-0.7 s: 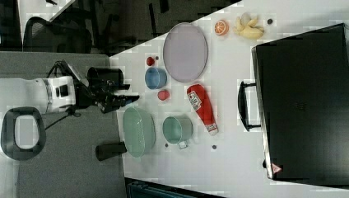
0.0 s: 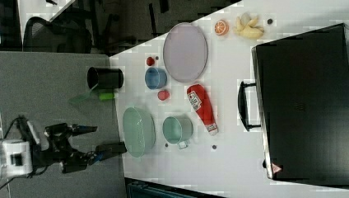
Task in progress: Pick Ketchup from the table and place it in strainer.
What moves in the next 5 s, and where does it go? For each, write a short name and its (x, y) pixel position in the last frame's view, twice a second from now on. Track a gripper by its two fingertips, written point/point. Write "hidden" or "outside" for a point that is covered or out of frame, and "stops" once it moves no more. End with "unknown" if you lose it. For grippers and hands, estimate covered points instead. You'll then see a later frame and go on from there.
red ketchup bottle: (202, 108) (202, 108) (202, 108) (203, 108) (201, 108) (190, 109) (178, 109) (165, 110) (137, 119) (114, 127) (113, 132)
black robot gripper: (101, 156)/(97, 129) (150, 133)/(145, 122) (181, 114)/(176, 113) (192, 106)/(186, 106) (204, 108)/(198, 107) (195, 109)/(189, 109) (186, 110)/(179, 110) (174, 113)/(168, 112) (146, 122)/(140, 122) (123, 131)/(118, 130) (121, 135)/(117, 135)

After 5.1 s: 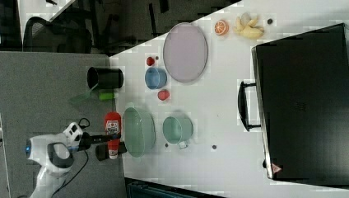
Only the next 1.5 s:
red ketchup bottle: (113, 133) (130, 133) (138, 133) (138, 133)
black robot gripper: (121, 136)/(116, 136) (130, 135)/(126, 135) (130, 131)/(124, 128) (124, 123)/(114, 116)

